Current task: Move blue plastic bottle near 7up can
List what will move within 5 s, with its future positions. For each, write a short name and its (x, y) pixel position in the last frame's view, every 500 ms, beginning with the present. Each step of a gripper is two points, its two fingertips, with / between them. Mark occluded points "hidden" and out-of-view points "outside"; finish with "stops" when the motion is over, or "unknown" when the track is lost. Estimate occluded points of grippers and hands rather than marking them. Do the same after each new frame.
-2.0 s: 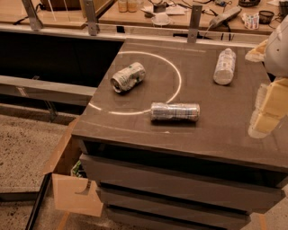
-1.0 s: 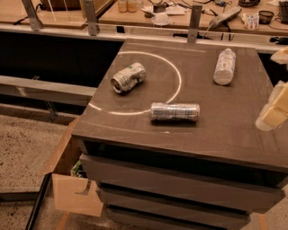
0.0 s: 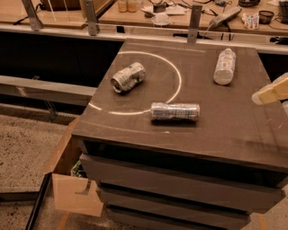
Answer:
clear plastic bottle with blue label: (225, 67) (225, 67) (225, 67) (225, 67) (225, 67) (225, 67) (225, 67) (223, 66) (218, 64) (217, 61) (217, 61)
robot gripper: (255, 99)/(286, 69) (254, 91)/(286, 65) (250, 87)/(282, 65) (236, 77)/(268, 61) (226, 73)/(255, 60) (213, 72)/(244, 61) (202, 73)/(234, 62) (202, 73)/(235, 64) (207, 73)/(240, 66) (211, 70)/(243, 64) (212, 65)/(245, 61)

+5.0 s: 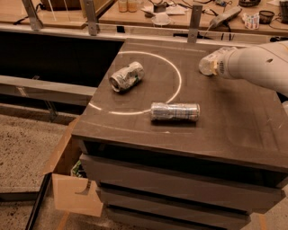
clear plastic bottle with blue label: (217, 61) (217, 61) (217, 61) (217, 61) (217, 61) (217, 61) (216, 58) (217, 54) (225, 46) (225, 40) (213, 40)
robot gripper: (212, 65)/(245, 61) (206, 56)/(245, 53) (201, 52)/(246, 50) (196, 50)/(247, 49) (190, 47)/(248, 49) (192, 59)/(235, 59) (197, 65)/(225, 65) (205, 62)/(228, 61) (213, 55)/(237, 53) (218, 51)/(233, 45) (211, 52)/(221, 44)

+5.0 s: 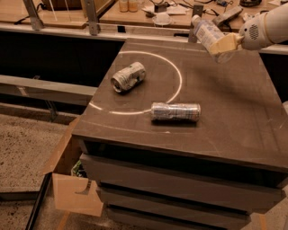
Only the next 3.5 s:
clear plastic bottle with blue label: (213, 40) (197, 47) (190, 57) (187, 62) (184, 66) (182, 72) (181, 79) (181, 80)
robot gripper: (211, 52)/(221, 44) (204, 62)/(211, 51) (203, 73)/(208, 59) (199, 78)/(205, 62) (196, 83)/(201, 66) (194, 88)/(199, 67) (192, 96)/(197, 67) (194, 99)/(203, 57)

